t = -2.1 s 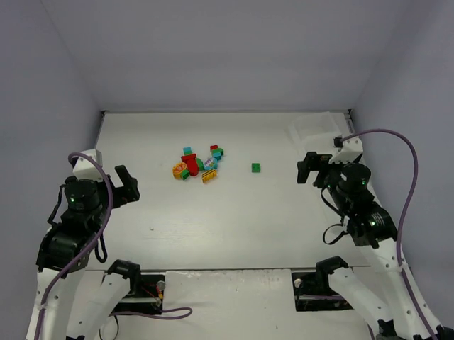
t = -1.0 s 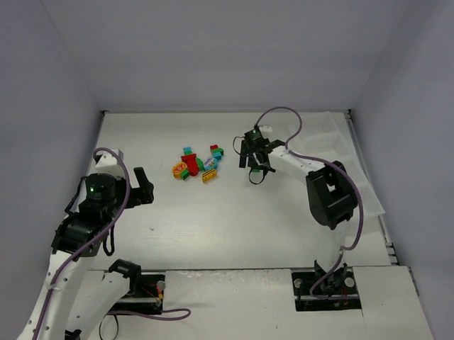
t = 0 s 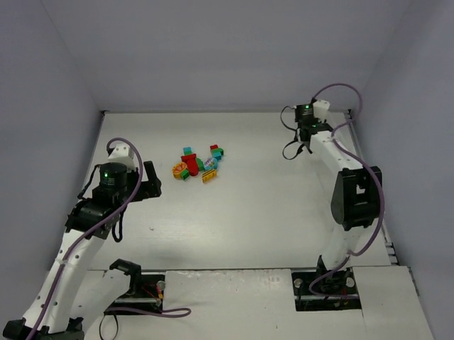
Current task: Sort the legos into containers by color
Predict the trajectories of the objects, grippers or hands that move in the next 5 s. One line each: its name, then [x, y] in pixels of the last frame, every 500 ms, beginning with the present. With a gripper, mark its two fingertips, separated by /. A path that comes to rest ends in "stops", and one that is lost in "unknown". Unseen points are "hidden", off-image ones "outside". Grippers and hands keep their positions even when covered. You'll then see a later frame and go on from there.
yellow brick with black stripes: [209, 176] [209, 176] [209, 176] [209, 176] [211, 179] [219, 180] [277, 139] hidden [313, 134] hidden [313, 134]
robot's left gripper: [133, 186]/[159, 182] [133, 185]/[160, 181] [138, 187]/[163, 183] [139, 189]/[164, 186] [134, 195]/[160, 192] [133, 196]/[160, 193] [135, 196]/[161, 192] [137, 195]/[163, 191] stops
robot's right gripper: [302, 138]/[308, 140] [316, 139]/[331, 145] [282, 134]/[293, 136] [207, 165]/[224, 158] [195, 178]/[213, 168] [208, 174]/[210, 173] [263, 129]/[266, 129] [306, 111]/[309, 112] [306, 113]/[320, 117] [258, 118]/[269, 116] [213, 154]/[225, 150]

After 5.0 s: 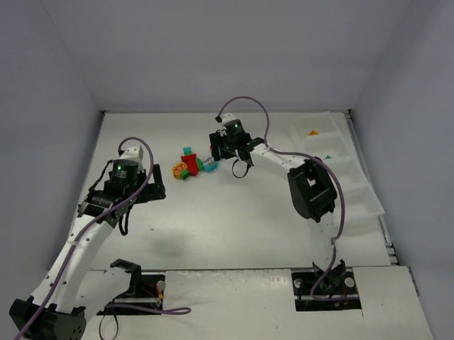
small red brick: [214, 148] [214, 148] hidden hidden hidden hidden hidden [245, 185] hidden [247, 180] [246, 179]
teal square brick: [217, 156] [219, 157] [224, 160] [229, 171] [234, 183] [237, 188] [237, 189] [236, 188] [236, 191] [243, 188] [239, 189]
robot's left gripper: [138, 193]/[164, 189] [136, 197]/[162, 192] [137, 198]/[163, 193] [147, 197]/[171, 192] [149, 195]/[173, 192] [149, 195]/[173, 191] [149, 195]/[174, 192] [150, 196]/[174, 193] [152, 197]/[176, 194] stops
robot's right gripper: [212, 154]/[224, 150] [207, 146]/[219, 143] [219, 150]/[226, 149] [239, 179]/[249, 180] [230, 178]/[242, 179] [231, 184]/[244, 184] [237, 188]/[250, 182] [233, 185]/[243, 179] [216, 199]/[224, 195] [230, 176]/[244, 170] [238, 183]/[248, 180]

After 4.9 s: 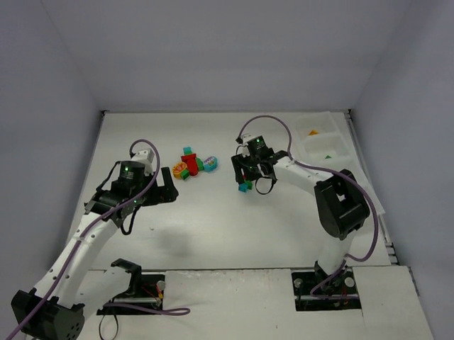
small red brick: [246, 179] hidden [228, 194] [229, 193] [229, 193] hidden hidden hidden hidden hidden hidden
green rounded brick: [246, 184] [232, 192] [223, 196] [224, 195] [224, 195] [224, 195] [224, 196] [225, 196] [212, 193] stops
teal square brick: [243, 188] [227, 194] [220, 196] [219, 194] [219, 194] [219, 195] [220, 195] [221, 194] [207, 190] stops
robot's left gripper: [154, 196]/[177, 193] [153, 196]/[177, 193] [153, 198]/[177, 195] [153, 199]/[177, 196] [152, 200]/[176, 198] [151, 202]/[175, 199] [150, 202]/[175, 199] [153, 202]/[177, 199] [182, 187]/[201, 183] [198, 190]/[214, 186] [206, 189]/[215, 187]
robot's right gripper: [236, 180]/[248, 176] [227, 193]/[235, 191] [207, 198]/[215, 195] [227, 183]/[235, 174] [238, 196]/[241, 183] [229, 201]/[231, 187] [226, 200]/[227, 191] [228, 202]/[229, 197] [214, 197]/[215, 190] stops

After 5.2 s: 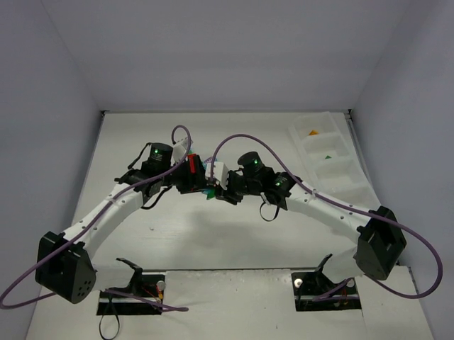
small red brick: hidden hidden [225, 196] hidden hidden hidden hidden hidden [328, 184] stops
green rounded brick: [211, 192] [211, 192] [211, 191] [207, 189] [200, 190] [203, 186] [210, 176] [215, 169] [216, 166] stops
teal square brick: [206, 189] [206, 189] [206, 188] hidden hidden hidden hidden [209, 168] [211, 166] hidden hidden
robot's left gripper: [208, 189]/[217, 186] [212, 189]/[216, 188] [213, 189]/[216, 188] [207, 186]/[211, 186] [199, 186]/[203, 186] [198, 186]/[203, 186] [205, 174]/[209, 173] [214, 165]/[218, 162] stops
robot's right gripper: [215, 197]/[216, 191] [215, 197]/[216, 191] [224, 204]/[225, 197] [259, 173]/[264, 168] [336, 161]/[343, 163] [330, 166]/[346, 172] [266, 159]/[279, 154] [217, 185]/[227, 176] [212, 172]/[222, 165] [210, 171]/[218, 165] [210, 173]/[217, 168]

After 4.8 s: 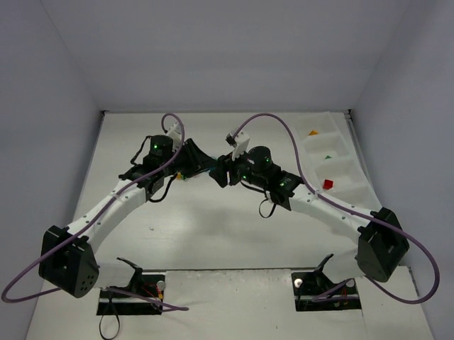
green rounded brick: [215, 165] [214, 164] [241, 203] [286, 200] hidden [301, 193] hidden hidden hidden hidden [312, 159]
teal square brick: hidden hidden [209, 174] [204, 181] [200, 186] [197, 188] stops
robot's left gripper: [213, 166]/[217, 163] [212, 166]/[215, 164] [211, 173]/[214, 171] [206, 180]/[210, 178] [200, 184]/[204, 183] [198, 187]/[202, 186] stops
robot's right gripper: [209, 174]/[218, 168] [212, 172]/[216, 169] [225, 165]/[225, 165] [243, 180]/[258, 174] [282, 190]/[302, 194] [292, 185]/[308, 193] [293, 190]/[304, 196] [287, 188]/[296, 191] [310, 150]/[319, 153] [314, 149]/[327, 152] [305, 138]/[325, 140]

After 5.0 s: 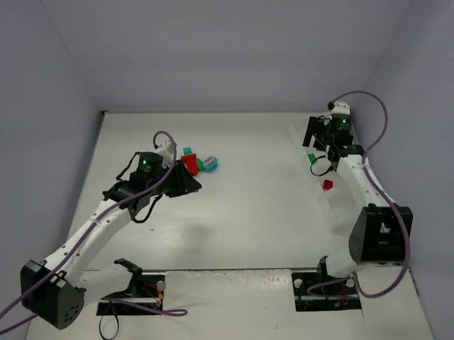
teal square brick: [195, 188] [205, 173] [211, 157] [213, 154] [214, 152] [216, 151] hidden hidden [348, 211] [344, 217] [344, 217]
robot's left gripper: [195, 187]/[200, 186] [207, 172]/[211, 170] [214, 157]/[216, 154] [214, 155]/[216, 151] [215, 152]/[217, 148] [206, 157]/[214, 143] [175, 165]/[194, 155] [168, 174]/[189, 167] [169, 175]/[190, 169] [170, 177]/[191, 172] [163, 186]/[185, 181]
robot's right gripper: [305, 138]/[325, 140] [237, 166]/[251, 156] [213, 175]/[222, 166] [205, 163]/[213, 156] [206, 157]/[209, 155] [213, 155]/[217, 153] [290, 161]/[295, 163] [353, 191]/[356, 195] [345, 196]/[356, 209] [284, 155]/[299, 157] [222, 172]/[235, 161]

